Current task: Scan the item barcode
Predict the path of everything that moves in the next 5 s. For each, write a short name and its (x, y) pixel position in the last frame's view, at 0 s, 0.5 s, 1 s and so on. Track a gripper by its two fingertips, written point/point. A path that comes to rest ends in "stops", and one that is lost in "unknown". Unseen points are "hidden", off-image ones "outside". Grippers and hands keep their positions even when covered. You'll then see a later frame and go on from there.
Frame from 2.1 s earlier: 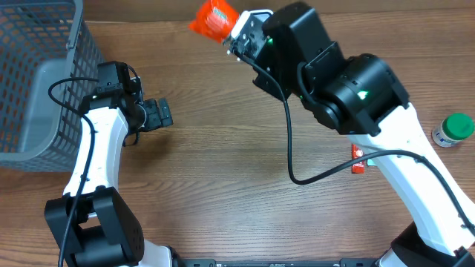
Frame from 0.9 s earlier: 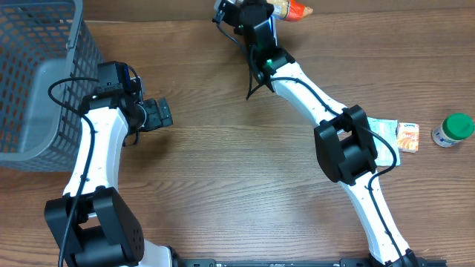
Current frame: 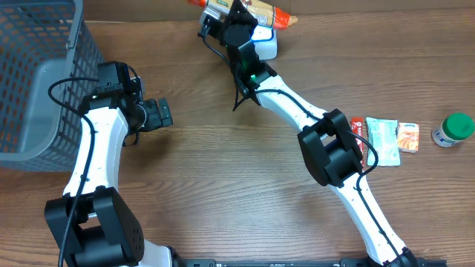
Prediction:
orange spaghetti packet: (241, 10) (245, 17) (243, 20) (242, 23) (243, 21) (249, 13) (287, 12) (334, 50) (348, 113) (354, 139) (354, 140)
right gripper: (235, 9)/(238, 0) (239, 18)/(243, 8) (238, 22)/(241, 12) (236, 25)/(239, 16) (236, 24)/(240, 15) (239, 14)/(244, 6) (271, 9)/(281, 1) (316, 42)/(332, 36) (336, 103)/(353, 100) (340, 130)/(363, 127) (332, 133)/(367, 128)

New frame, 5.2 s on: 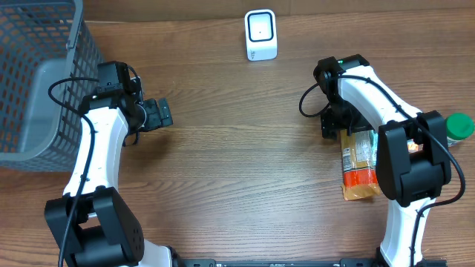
right gripper: (329, 134)/(368, 129) (318, 112)/(358, 105) (315, 90)/(352, 85) (364, 53)/(416, 65) (411, 93)/(442, 108) (458, 133)/(469, 151) (431, 141)/(468, 145) (402, 143)/(452, 139) (383, 146)/(432, 142) (365, 149)/(412, 144) (358, 151)/(404, 145)

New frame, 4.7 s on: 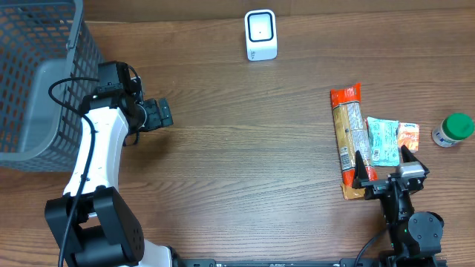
left gripper: (165, 100)/(171, 122) (168, 96)/(174, 120) (172, 92)/(177, 118) (135, 122)/(167, 136) (89, 160)/(153, 159) (98, 158)/(164, 161) (121, 147)/(182, 157) (135, 141)/(190, 152) (136, 146)/(186, 148) (137, 152)/(183, 150) (140, 156)/(184, 153)

